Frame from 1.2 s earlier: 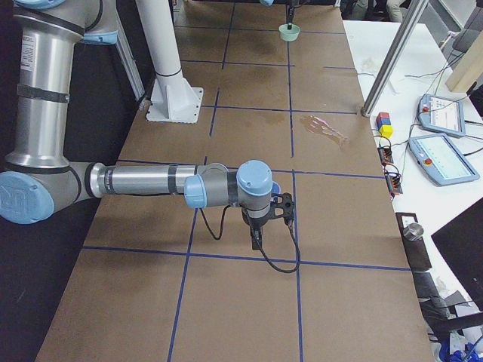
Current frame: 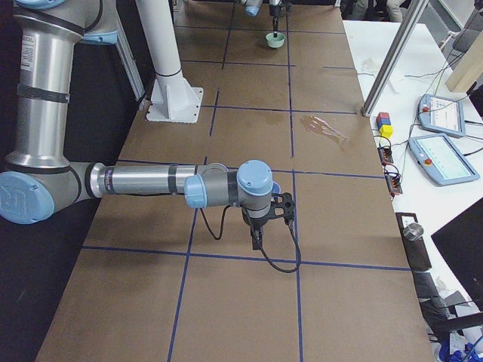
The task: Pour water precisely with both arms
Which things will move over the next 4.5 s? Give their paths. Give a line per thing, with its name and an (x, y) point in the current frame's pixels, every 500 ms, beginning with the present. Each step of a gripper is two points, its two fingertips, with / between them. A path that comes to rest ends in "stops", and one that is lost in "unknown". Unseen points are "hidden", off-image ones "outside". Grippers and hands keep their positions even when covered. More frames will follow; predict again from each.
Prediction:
robot's left gripper: (276, 37)/(276, 37) (274, 41)/(274, 41) (275, 40)/(274, 42) (279, 30)/(277, 34) (284, 9)/(281, 14) outside outside stops

